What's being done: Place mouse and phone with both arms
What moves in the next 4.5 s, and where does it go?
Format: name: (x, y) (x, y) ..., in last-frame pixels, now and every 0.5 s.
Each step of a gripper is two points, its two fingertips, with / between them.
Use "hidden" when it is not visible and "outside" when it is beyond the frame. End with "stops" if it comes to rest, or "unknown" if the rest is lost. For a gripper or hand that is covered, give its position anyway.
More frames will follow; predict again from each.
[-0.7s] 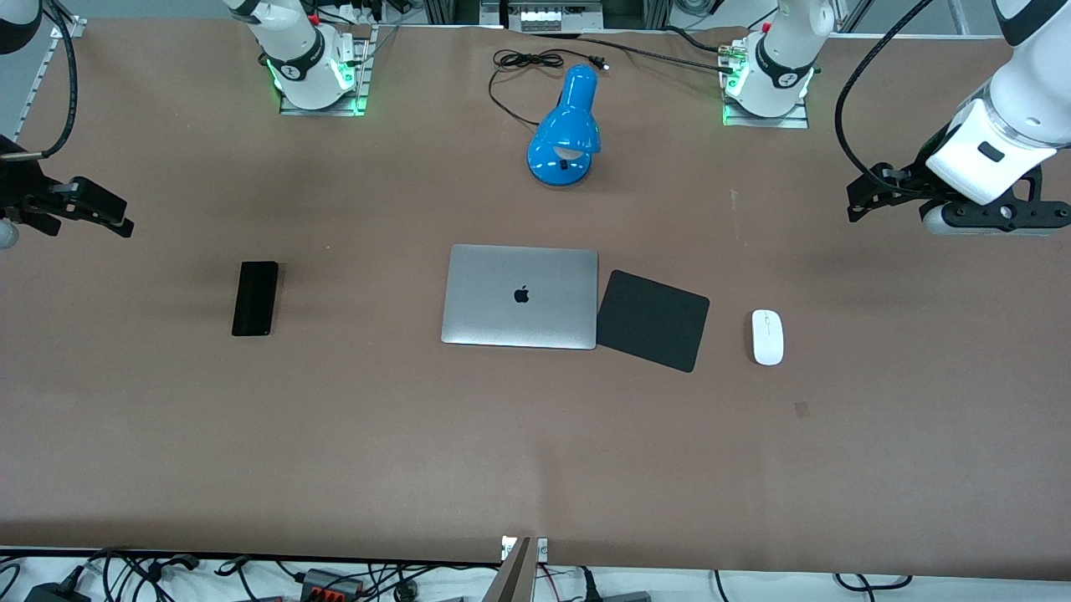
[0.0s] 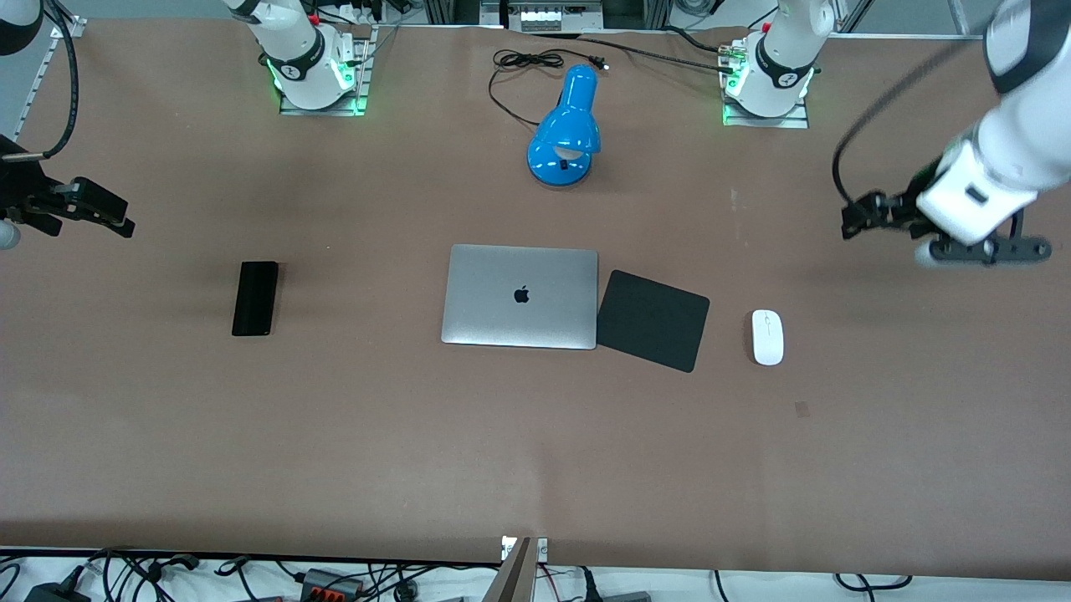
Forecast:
white computer mouse: (766, 336) (766, 336) (766, 336) (766, 336) (766, 336) (766, 336) (762, 335) (723, 326) (679, 315) (668, 314)
robot's left gripper: (847, 234)/(909, 234) (823, 324)/(876, 324) (775, 344)/(823, 348) (756, 343)/(800, 347) (745, 340)/(788, 345) (746, 338)/(784, 343) (751, 341)/(778, 345) (705, 332)/(734, 333) (666, 320)/(695, 321) (653, 319)/(681, 320)
robot's right gripper: (62, 231)/(129, 233) (100, 254)/(161, 255) (171, 288)/(222, 288) (208, 298)/(253, 299) (222, 299)/(264, 301) (229, 296)/(270, 300) stops

